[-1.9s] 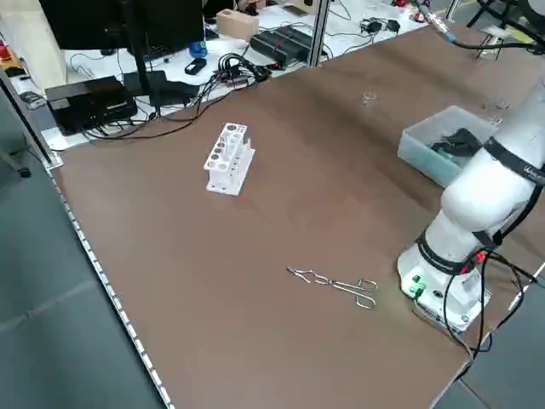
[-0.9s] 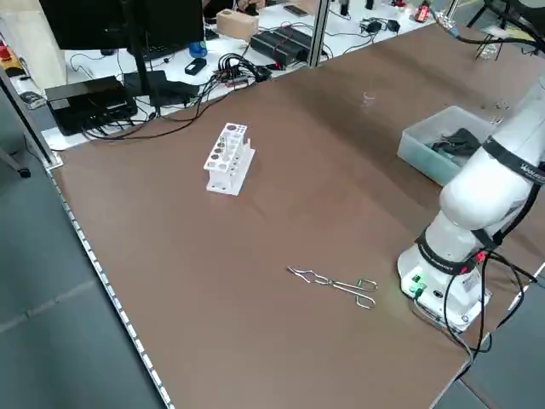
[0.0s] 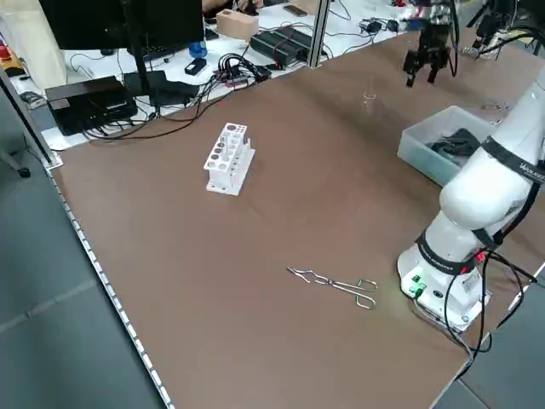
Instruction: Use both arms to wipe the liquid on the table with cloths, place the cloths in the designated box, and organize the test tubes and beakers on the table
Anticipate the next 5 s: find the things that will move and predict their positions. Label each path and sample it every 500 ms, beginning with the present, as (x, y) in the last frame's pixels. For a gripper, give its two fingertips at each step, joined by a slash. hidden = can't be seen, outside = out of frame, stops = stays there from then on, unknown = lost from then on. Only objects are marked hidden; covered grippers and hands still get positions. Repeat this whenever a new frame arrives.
green cloth: (436, 158) (436, 158) (436, 158) (436, 158) (436, 158) (436, 158) (436, 158) (435, 155) (434, 150) (426, 143) (396, 131)
left gripper: (409, 86)/(430, 83) (417, 113)/(437, 107) (423, 135)/(442, 127) (421, 136)/(440, 129) (419, 137)/(437, 130) (418, 139)/(437, 132) (420, 140)/(440, 133) (426, 134)/(440, 129) (432, 126)/(440, 123) (430, 118)/(433, 117) (394, 108)/(397, 107)
right gripper: (474, 49)/(494, 53) (466, 73)/(483, 76) (460, 92)/(475, 95) (460, 89)/(476, 90) (460, 87)/(478, 86) (460, 84)/(479, 83) (462, 81)/(481, 81) (462, 78)/(480, 79) (462, 75)/(479, 77) (461, 77)/(479, 80) (460, 101)/(480, 104)

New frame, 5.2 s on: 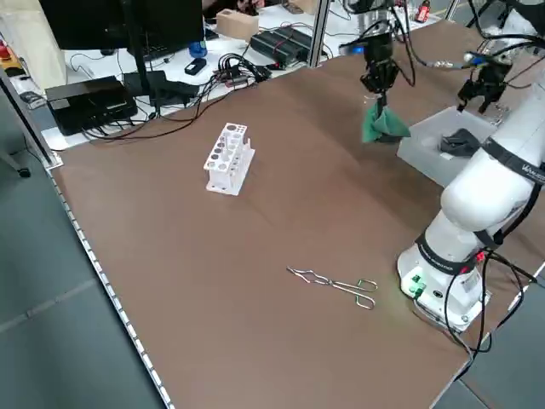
green cloth: (383, 126) (358, 160) (342, 184) (341, 196) (339, 207) (343, 201) (351, 183) (357, 173) (356, 187) (356, 195) (357, 194)
dark gray cloth: (459, 144) (459, 144) (459, 144) (459, 144) (459, 144) (459, 144) (459, 144) (458, 144) (456, 145) (456, 131) (462, 98)
left gripper: (380, 104)/(383, 103) (358, 159)/(361, 158) (343, 199)/(347, 197) (339, 215)/(342, 213) (335, 231)/(338, 230) (342, 223)/(346, 222) (358, 200)/(361, 198) (367, 185)/(370, 184) (350, 210)/(353, 208) (338, 216)/(341, 214) (333, 194)/(336, 193)
right gripper: (459, 111)/(481, 113) (450, 127)/(473, 131) (445, 136)/(468, 141) (445, 135)/(468, 139) (445, 133)/(468, 137) (447, 136)/(466, 140) (449, 142)/(463, 145) (450, 146)/(459, 148) (450, 143)/(457, 145) (453, 126)/(458, 128) (460, 89)/(465, 90)

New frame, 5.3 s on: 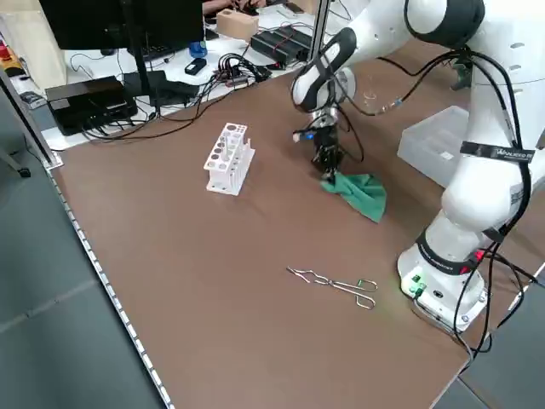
green cloth: (359, 193) (355, 161) (395, 124) (428, 114) (450, 123) (455, 129) (457, 134) (454, 142) (448, 151) (443, 158) (443, 158)
dark gray cloth: (465, 78) (467, 76) (471, 77) (482, 84) (497, 96) (500, 100) (499, 101) (494, 104) (486, 107) (479, 109) hidden
left gripper: (330, 181)/(333, 181) (354, 129)/(358, 128) (413, 89)/(416, 88) (458, 80)/(461, 80) (488, 91)/(491, 90) (489, 96)/(497, 95) (483, 100)/(497, 99) (461, 94)/(477, 92) (428, 83)/(444, 77) (397, 75)/(413, 67) (377, 81)/(391, 72)
right gripper: (464, 66)/(468, 67) (466, 65)/(471, 66) (470, 65)/(474, 66) (480, 72)/(485, 73) (494, 84)/(499, 85) (498, 87)/(502, 88) (498, 88)/(502, 89) (493, 91)/(498, 92) (486, 94)/(490, 95) (479, 97)/(484, 98) outside

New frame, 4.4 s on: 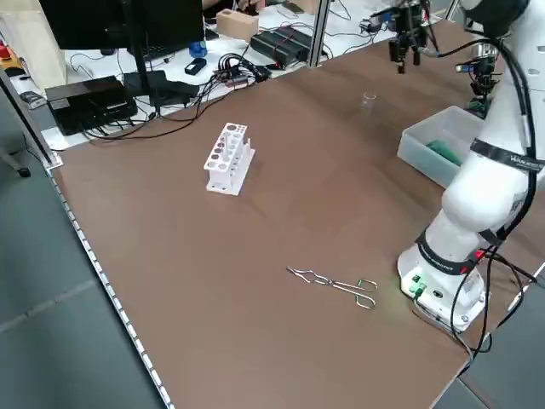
left gripper: (401, 73)/(417, 66) (381, 80)/(396, 71) (360, 86)/(374, 76) (362, 85)/(373, 76) (363, 83)/(373, 76) (366, 85)/(374, 78) stops

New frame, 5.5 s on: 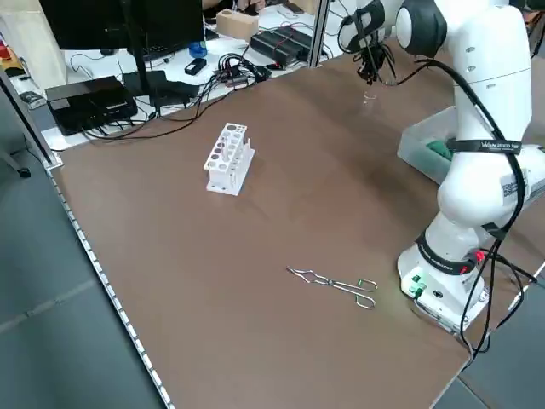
clear glass test tube: (369, 96) (367, 84) (365, 71) (341, 77) (302, 94) (268, 109) (255, 115) (241, 122) (232, 129) (230, 138) (227, 146)
left gripper: (370, 84)/(374, 80) (368, 70)/(373, 66) (367, 57)/(372, 52) (343, 61)/(349, 57) (302, 77)/(310, 74) (267, 91)/(276, 89) (253, 99)/(262, 97) (239, 107)/(248, 106) (230, 112)/(240, 111) (227, 114)/(240, 112) (224, 116)/(241, 113)
right gripper: (471, 126)/(485, 130) outside outside outside outside (381, 73)/(399, 80) (377, 83)/(393, 91) (372, 92)/(387, 102) (368, 98)/(382, 109) (365, 99)/(380, 110) (362, 101)/(378, 112)

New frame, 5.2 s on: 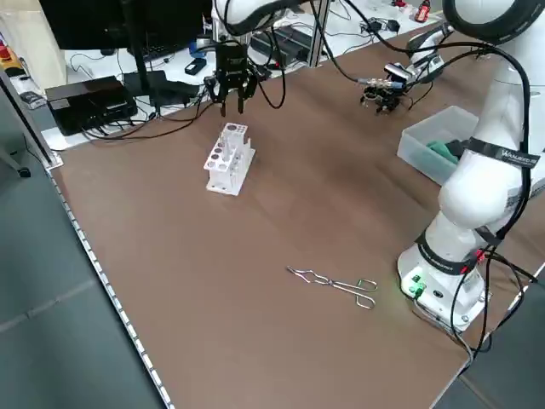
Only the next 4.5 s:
small glass beaker: (368, 103) (368, 104) (368, 102) (366, 96) (369, 85) (390, 58) (412, 31) hidden hidden hidden
left gripper: (223, 117)/(241, 113) (234, 74)/(251, 70) (241, 49)/(257, 43) outside outside outside outside outside outside outside
right gripper: (361, 101)/(377, 112) (361, 102)/(375, 111) (360, 100)/(372, 108) (359, 92)/(370, 100) (362, 81)/(372, 88) (384, 54)/(394, 61) (407, 27)/(416, 35) outside outside outside

